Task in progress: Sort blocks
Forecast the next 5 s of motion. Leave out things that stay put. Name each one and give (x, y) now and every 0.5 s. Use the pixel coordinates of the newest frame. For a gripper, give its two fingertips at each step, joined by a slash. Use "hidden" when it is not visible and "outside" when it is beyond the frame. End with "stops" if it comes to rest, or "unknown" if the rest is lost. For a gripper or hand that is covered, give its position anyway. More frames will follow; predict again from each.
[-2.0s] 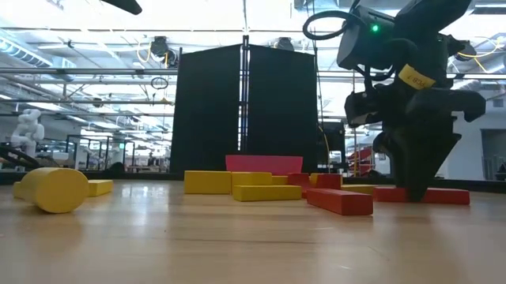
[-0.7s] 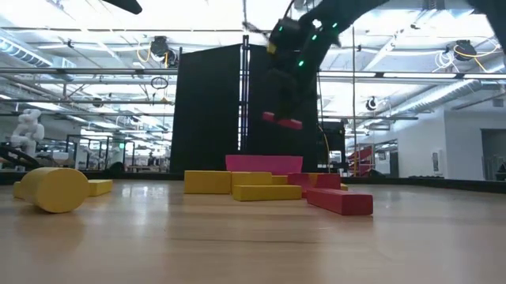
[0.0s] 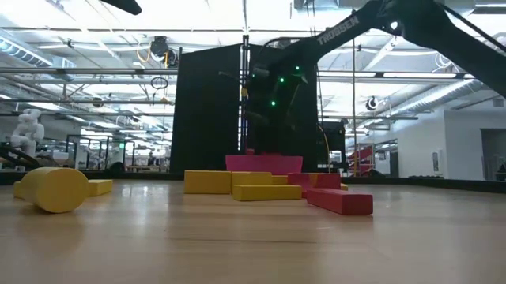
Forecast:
red arch block: (314, 185) (314, 185) (314, 185) (314, 185) (314, 185) (312, 177) (305, 141) (279, 119) (277, 147) (278, 159) hidden
flat yellow block: (334, 190) (334, 190) (334, 190) (334, 190) (334, 190) (337, 190) (347, 190) stops
robot's left gripper: (140, 13)/outside (136, 18)/outside (135, 18)/outside (131, 19)/outside (134, 16)/outside (134, 16)/outside (134, 17)/outside (136, 16)/outside (147, 28)/(168, 1) stops
robot's right gripper: (259, 156)/(263, 156) (259, 120)/(268, 127) (326, 124)/(319, 133) (327, 168)/(319, 170) (325, 175)/(309, 171) (322, 207)/(319, 206) (305, 121)/(304, 121) (276, 119)/(276, 119) (273, 142)/(273, 142) (273, 155)/(276, 155) (264, 115)/(268, 119)

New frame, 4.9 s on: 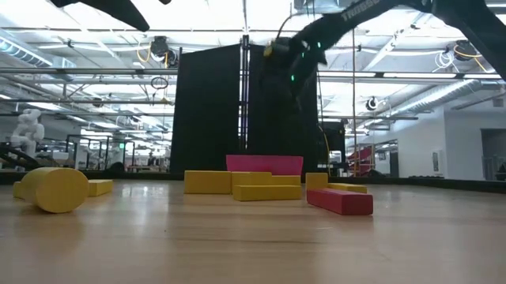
long red block: (339, 201) (339, 201) (339, 201) (339, 201) (339, 201) (339, 201) (333, 201) (326, 201) stops
flat yellow block: (267, 192) (267, 192) (267, 192) (267, 192) (267, 192) (267, 192) (267, 192) (272, 193) (282, 193) (291, 193) (291, 193)
robot's left gripper: (148, 30)/(170, 3) (146, 31)/(167, 4) (142, 30)/(160, 3) (137, 27)/outside (132, 24)/outside (133, 24)/outside (133, 24)/outside (133, 24)/outside (133, 24)/outside (136, 22)/outside (129, 20)/outside
robot's right gripper: (266, 131)/(270, 133) (349, 39)/(336, 64) (351, 141)/(350, 155) (319, 165)/(335, 182) (307, 161)/(326, 180) (364, 147)/(327, 151) (354, 182)/(315, 173) (327, 216)/(288, 202) (358, 194)/(326, 185) (308, 171)/(313, 183) (280, 171)/(295, 178)

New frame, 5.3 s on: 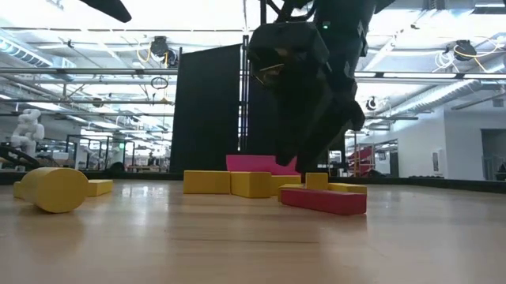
long red block: (323, 201) (331, 201) (330, 175) (300, 129) (286, 139) hidden hidden hidden hidden hidden hidden
robot's left gripper: (129, 20)/outside (129, 20)/outside (129, 20)/outside (132, 19)/outside (144, 24)/outside (149, 30)/(170, 4) (141, 35)/(158, 10) (137, 32)/(153, 6) (136, 28)/outside stops
robot's right gripper: (285, 174)/(303, 180) (317, 241)/(332, 237) (345, 202)/(348, 203) (280, 130)/(285, 132) (280, 131)/(284, 134) (275, 149)/(284, 152) (254, 99)/(263, 112) (358, 119)/(348, 126) (334, 167)/(346, 172) (329, 167)/(345, 172) (333, 168)/(349, 172)

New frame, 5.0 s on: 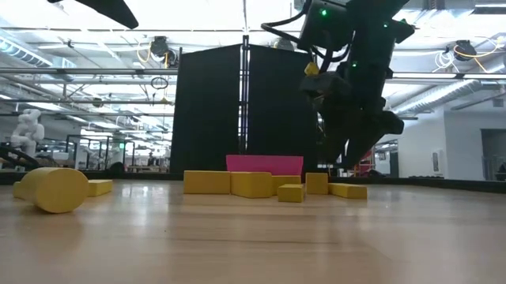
flat yellow block: (347, 190) (347, 190) (356, 190) (364, 143) hidden hidden hidden hidden hidden hidden hidden
robot's right gripper: (333, 168)/(349, 172) (329, 171)/(356, 176) (363, 209)/(372, 208) (370, 156)/(375, 157) outside outside outside outside (359, 58)/(358, 66) (311, 117)/(306, 120) (322, 196)/(312, 189)

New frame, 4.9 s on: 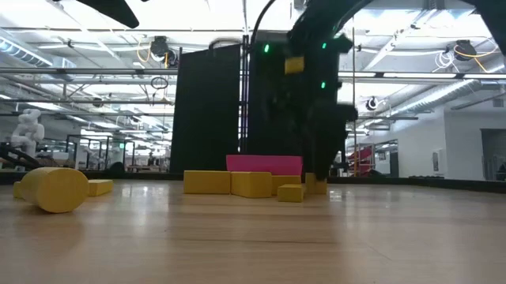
yellow cube: (316, 184) (316, 184) (347, 132) (484, 16) hidden hidden hidden hidden hidden hidden hidden
robot's right gripper: (322, 182)/(311, 177) (323, 207)/(320, 205) (350, 150)/(346, 150) (476, 18)/(467, 32) outside outside outside outside (332, 62)/(334, 66) (291, 127)/(291, 130) (296, 188)/(282, 180)

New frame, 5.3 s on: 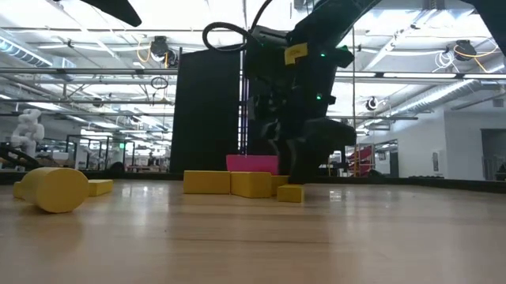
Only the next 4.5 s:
thick yellow block: (277, 185) (301, 151) (406, 7) hidden hidden hidden hidden hidden hidden hidden
robot's right gripper: (294, 204)/(285, 198) (309, 166)/(307, 166) (399, 28)/(397, 31) outside outside outside outside outside outside outside/(372, 18)

